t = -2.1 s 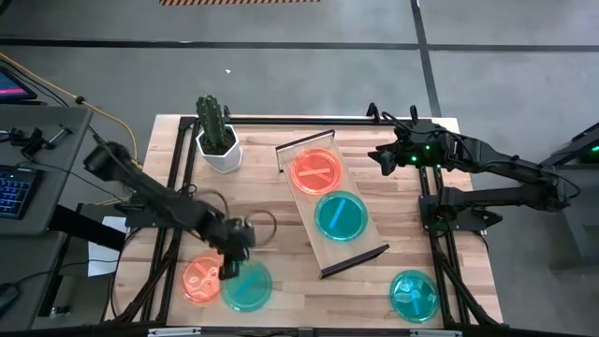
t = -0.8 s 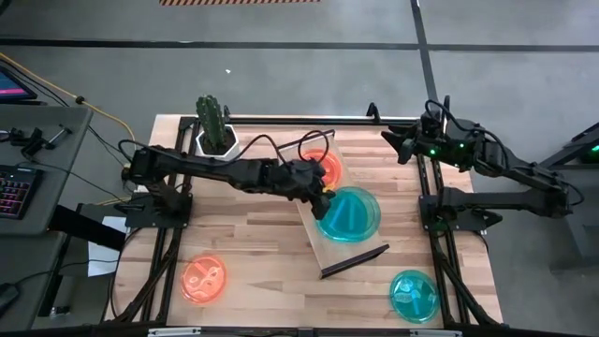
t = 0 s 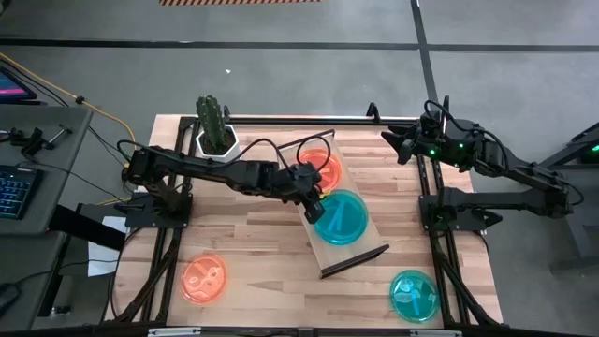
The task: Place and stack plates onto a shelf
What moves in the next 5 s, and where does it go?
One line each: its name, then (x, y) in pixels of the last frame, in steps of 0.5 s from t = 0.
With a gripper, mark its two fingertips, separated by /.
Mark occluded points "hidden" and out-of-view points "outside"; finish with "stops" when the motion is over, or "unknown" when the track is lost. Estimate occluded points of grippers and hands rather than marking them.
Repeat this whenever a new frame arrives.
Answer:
orange translucent plate: (203, 279) (203, 279) (203, 279) (203, 279) (203, 279) (203, 279) (203, 279) (203, 279) (201, 282) (206, 286) (230, 273)
robot's left gripper: (324, 196)/(324, 196) (323, 197)/(327, 204) (324, 171)/(328, 181) (288, 166)/(289, 176) (274, 163)/(275, 172) (238, 240)/(236, 249) (230, 260)/(224, 269) (228, 263)/(221, 272) (223, 270)/(218, 276) (224, 271)/(223, 271) (237, 251)/(237, 251)
robot's right gripper: (382, 133)/(388, 128) (382, 133)/(388, 128) (382, 133)/(388, 128) (379, 142)/(383, 137) (377, 149)/(380, 144) (369, 152)/(373, 146) stops

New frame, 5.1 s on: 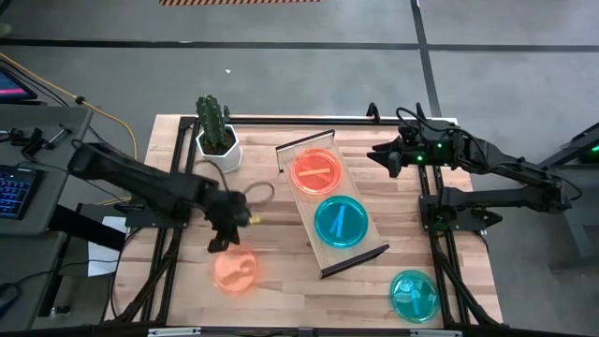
orange translucent plate: (236, 270) (261, 234) (286, 198) (312, 163) (313, 163) (319, 167) (320, 169) (319, 171) stops
robot's left gripper: (238, 244)/(238, 244) (274, 180)/(274, 180) (294, 155)/(294, 155) (287, 161)/(287, 161) (285, 157)/(285, 157) (296, 160)/(296, 160) (297, 161)/(298, 162) (294, 162)/(302, 165) (294, 157)/(303, 162) (284, 137)/(290, 146) (269, 133)/(274, 142)
robot's right gripper: (368, 155)/(372, 149) (368, 155)/(373, 149) (368, 154)/(373, 149) (369, 153)/(374, 147) (369, 152)/(374, 146) (369, 151)/(374, 146) (369, 153)/(375, 147) (369, 152)/(375, 147) (369, 152)/(374, 146) (379, 192)/(378, 188) (411, 252)/(415, 246)

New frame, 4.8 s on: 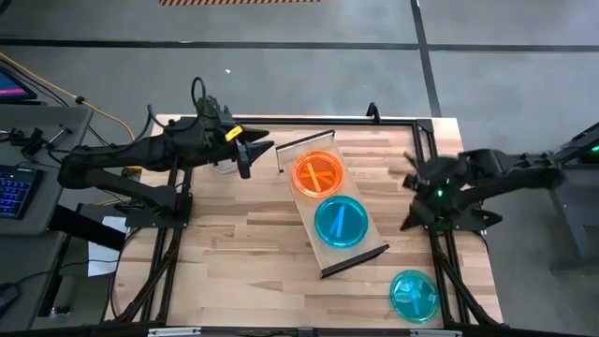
teal translucent plate: (414, 296) (414, 296) (414, 296) (414, 296) (414, 296) (414, 296) (415, 295) (415, 300) (409, 298) (416, 302) (375, 236)
robot's right gripper: (400, 228)/(402, 225) (425, 277)/(428, 266) (422, 296)/(424, 283) (425, 295)/(426, 281) (422, 278)/(424, 267) (419, 278)/(420, 267) (421, 275)/(421, 273) (424, 279)/(424, 279) (420, 276)/(420, 276) (430, 281)/(430, 281) (395, 233)/(395, 233)

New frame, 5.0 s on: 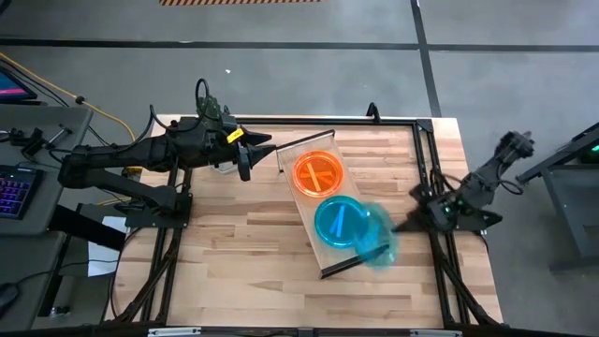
teal translucent plate: (375, 236) (341, 228) (341, 221) stops
robot's left gripper: (271, 137)/(276, 146) (271, 137)/(276, 146) (271, 137)/(276, 146) (271, 137)/(276, 146) (271, 137)/(276, 146) (271, 137)/(276, 146) (271, 137)/(276, 146) (266, 134)/(270, 143) (260, 160)/(260, 164) (233, 160)/(233, 160) (228, 174)/(228, 174)
robot's right gripper: (395, 233)/(395, 233) (364, 224)/(364, 224) (367, 217)/(367, 217) (366, 215)/(366, 215) (365, 215)/(368, 215) (364, 211)/(367, 211) (370, 196)/(374, 195) (377, 156)/(379, 151) (380, 150)/(380, 149) (380, 154)/(380, 154) (380, 155)/(380, 155)

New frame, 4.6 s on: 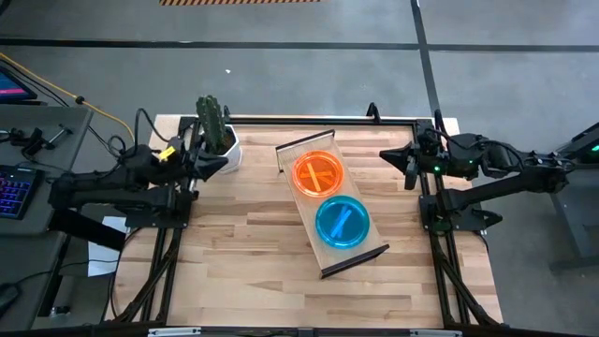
robot's left gripper: (230, 161)/(230, 161) (231, 177)/(231, 177) (228, 180)/(228, 180) (235, 180)/(235, 180) stops
robot's right gripper: (380, 154)/(380, 154) (380, 158)/(380, 158) (386, 167)/(386, 167) (414, 169)/(414, 169) (409, 184)/(409, 184) (390, 196)/(390, 196) (378, 197)/(378, 197) stops

